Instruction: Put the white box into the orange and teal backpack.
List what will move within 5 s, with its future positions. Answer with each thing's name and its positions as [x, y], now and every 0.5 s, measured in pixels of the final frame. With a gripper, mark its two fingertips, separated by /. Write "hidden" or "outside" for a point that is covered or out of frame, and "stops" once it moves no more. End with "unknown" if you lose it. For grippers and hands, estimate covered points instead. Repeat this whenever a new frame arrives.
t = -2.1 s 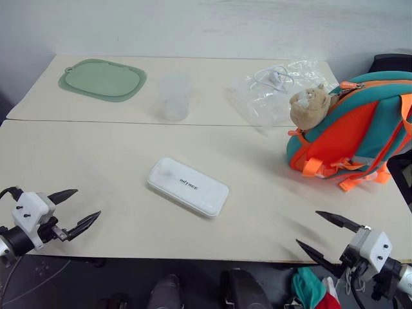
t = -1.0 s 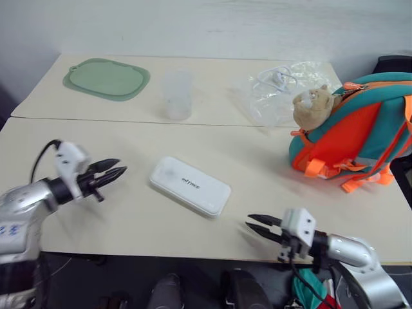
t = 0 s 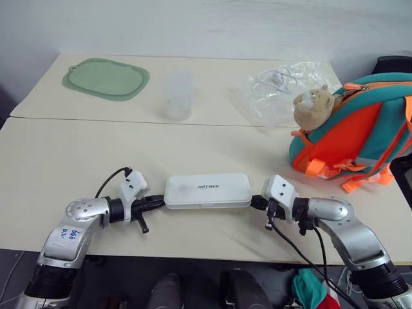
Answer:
white box: [208, 191] [207, 194] [207, 194] [205, 192] [190, 181] [176, 170] [170, 172] [158, 172] [130, 167] [93, 162] [101, 157]
orange and teal backpack: [360, 127] [360, 127] [360, 127] [360, 127] [360, 127] [360, 127] [360, 127] [357, 127] [313, 135] [244, 148] [237, 148]
beige plush keychain: [312, 108] [312, 108] [312, 108] [312, 108] [312, 108] [312, 108] [312, 108] [308, 95] [255, 112] [173, 153] [171, 171]
left gripper: [165, 197]/[165, 202] [136, 195]/[141, 201] [168, 195]/[164, 200] [189, 191]/[185, 197] [181, 186]/[177, 186] [168, 179]/[164, 177] [161, 182]/[158, 179] [151, 180]/[148, 178] [125, 174]/[122, 172] [92, 169]/[88, 167] [96, 169]/[92, 165]
right gripper: [249, 199]/[248, 201] [257, 207]/[257, 209] [251, 193]/[251, 195] [246, 196]/[246, 198] [293, 196]/[285, 204] [367, 179]/[359, 193] [371, 153]/[359, 171] [329, 142]/[320, 153] [287, 157]/[284, 164] [246, 184]/[246, 191] [238, 185]/[238, 193]

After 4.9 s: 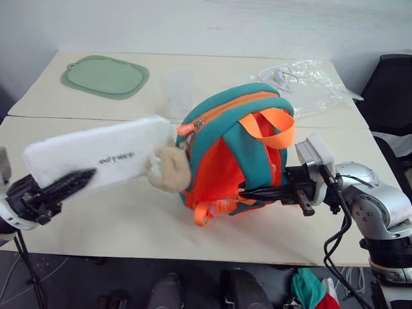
white box: [102, 158] [100, 154] [131, 173] [155, 148] [199, 144] [227, 145] hidden hidden hidden hidden hidden
orange and teal backpack: [236, 149] [241, 147] [236, 144] [243, 145] [246, 148] [244, 148] [243, 148] [242, 148] [234, 145] [232, 145] [236, 145]
beige plush keychain: [169, 168] [183, 183] [185, 180] [181, 164] [181, 171] [186, 170] [189, 164] [175, 158] [151, 156] [149, 169] [156, 177]
left gripper: [97, 169]/[92, 166] [94, 165]/[90, 163] [125, 184]/[121, 180] [149, 163]/[145, 159] [188, 158]/[185, 153] [198, 156]/[195, 139] [175, 163]/[170, 128] [165, 171]/[160, 142] [144, 165]/[140, 151] [134, 181]/[128, 170] [119, 202]/[110, 181]
right gripper: [239, 185]/[239, 194] [234, 182]/[233, 191] [228, 178]/[227, 186] [228, 184]/[227, 192] [227, 191]/[227, 199] [224, 189]/[224, 196] [226, 188]/[225, 195] [227, 186]/[226, 193] [224, 184]/[222, 191] [234, 183]/[233, 195] [264, 181]/[262, 206]

